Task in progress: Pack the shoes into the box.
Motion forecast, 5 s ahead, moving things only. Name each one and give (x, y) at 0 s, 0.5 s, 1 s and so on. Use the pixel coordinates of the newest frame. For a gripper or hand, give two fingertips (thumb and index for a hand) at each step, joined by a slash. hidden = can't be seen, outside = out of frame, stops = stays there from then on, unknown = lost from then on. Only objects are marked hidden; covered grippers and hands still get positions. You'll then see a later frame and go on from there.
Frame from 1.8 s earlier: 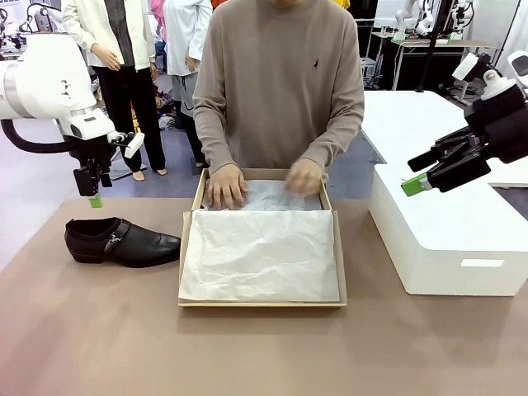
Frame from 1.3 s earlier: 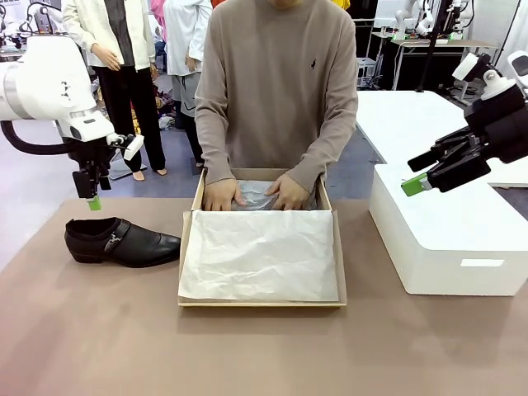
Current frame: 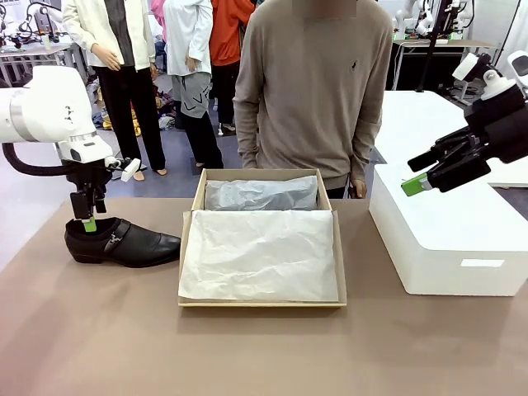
black leather shoe: (120, 244) (120, 244) (120, 244) (121, 244) (121, 243) (121, 241) (118, 232) (105, 202) (106, 185) (109, 186) (120, 178)
robot's left gripper: (91, 230)/(103, 213) (93, 232)/(105, 215) (95, 237)/(106, 220) (96, 241)/(107, 225) (100, 239)/(105, 232) (102, 235)/(102, 234) (97, 226)/(98, 225) (79, 200)/(79, 200) (81, 183)/(81, 183) (83, 186)/(83, 186) (94, 179)/(93, 178)

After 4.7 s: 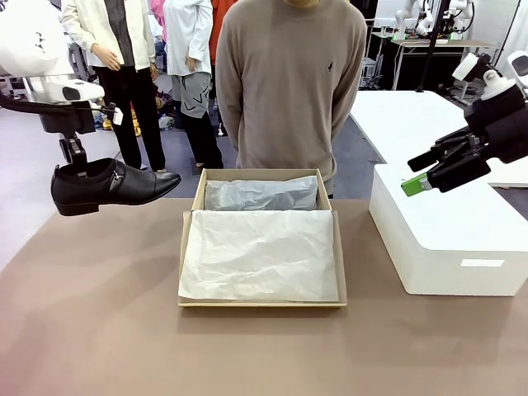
black leather shoe: (110, 186) (126, 172) (155, 165) (150, 167) (169, 159) (193, 154) (206, 155) (212, 157) (227, 157) (243, 160) (255, 164)
robot's left gripper: (84, 187)/(84, 186) (105, 174)/(104, 174) (138, 168)/(136, 168) (132, 171)/(130, 171) (146, 167)/(144, 167) (185, 158)/(183, 158) (206, 162)/(204, 162) (204, 162)/(202, 162) (227, 164)/(226, 164) (264, 167)/(263, 168) (269, 170)/(268, 171)

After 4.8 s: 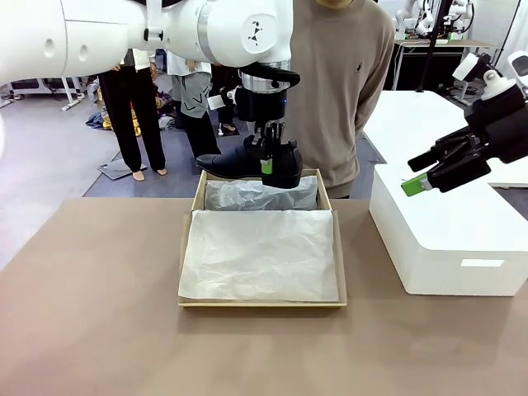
black leather shoe: (253, 163) (257, 166) (262, 171) (266, 176) (266, 181) (266, 186) (266, 191) (266, 195) (266, 206) stops
robot's left gripper: (270, 170)/(269, 171) (269, 171)/(269, 171) (284, 178)/(284, 178) (292, 183)/(292, 184) (294, 187)/(294, 187) (293, 194)/(293, 194) (294, 199)/(294, 200) (293, 202)/(293, 203) (294, 200)/(293, 204) (294, 175)/(293, 191) (291, 164)/(291, 184)

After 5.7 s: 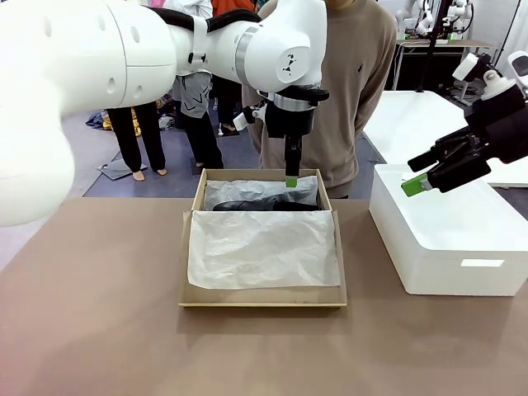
white tissue paper sheet: (262, 249) (262, 249) (262, 249) (262, 249) (262, 247) (262, 247) (264, 244) (267, 235) (263, 197) (259, 184) (259, 195)
hand on the left: outside (250, 171)/(245, 180) (257, 153)/(256, 161) (245, 181)/(237, 189) (244, 200)/(245, 208) (241, 200)/(243, 208) (235, 204)/(236, 213) (212, 207)/(211, 219) (205, 166)/(208, 175) (218, 162)/(218, 173) (228, 179)/(221, 191)
hand on the right: outside outside (312, 157)/(315, 165) (286, 196)/(291, 207) (287, 198)/(292, 204) (285, 204)/(290, 211) (287, 214)/(294, 225) (286, 230)/(302, 259) (291, 192)/(303, 210) (288, 171)/(294, 177) (282, 176)/(288, 185)
robot's left gripper: (293, 163)/(291, 184) (269, 146)/(247, 162) (236, 147)/(196, 152) (226, 149)/(184, 151) (226, 149)/(185, 151) (192, 138)/(154, 128) (135, 145)/(116, 128) (96, 151)/(101, 129) (98, 153)/(102, 132) (96, 154)/(99, 139) (95, 144)/(98, 139)

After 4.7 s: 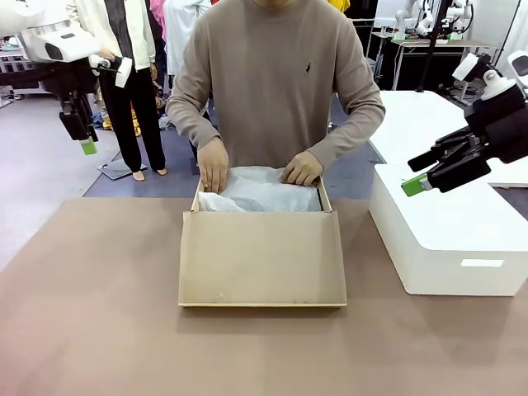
hand on the left: (226, 178)/(222, 191) (231, 178)/(222, 190) (244, 154)/(233, 162) outside outside outside outside outside outside outside outside
hand on the right: (283, 177)/(288, 182) (278, 170)/(287, 185) (286, 149)/(297, 172) outside outside outside outside outside outside outside outside
robot's left gripper: (91, 152)/(94, 141) (101, 142)/(101, 141) (104, 143)/(104, 143) (106, 143)/(106, 143) (112, 165)/(112, 165) (120, 178)/(120, 178) (129, 187)/(129, 187) (128, 186)/(128, 186) (140, 200)/(140, 200) (158, 219)/(158, 219) (167, 231)/(167, 231)

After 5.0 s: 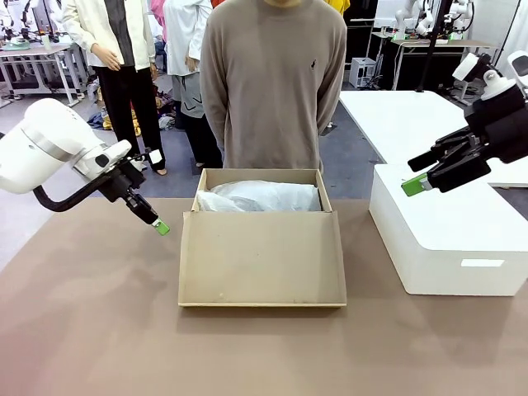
robot's left gripper: (167, 231)/(167, 231) (167, 231)/(167, 231) (167, 233)/(167, 233) (175, 239)/(175, 239) (181, 245)/(181, 245) (187, 249)/(187, 249) (193, 253)/(193, 253) (196, 255)/(196, 255) (195, 257)/(195, 257) (193, 252)/(193, 252) (193, 242)/(193, 242)

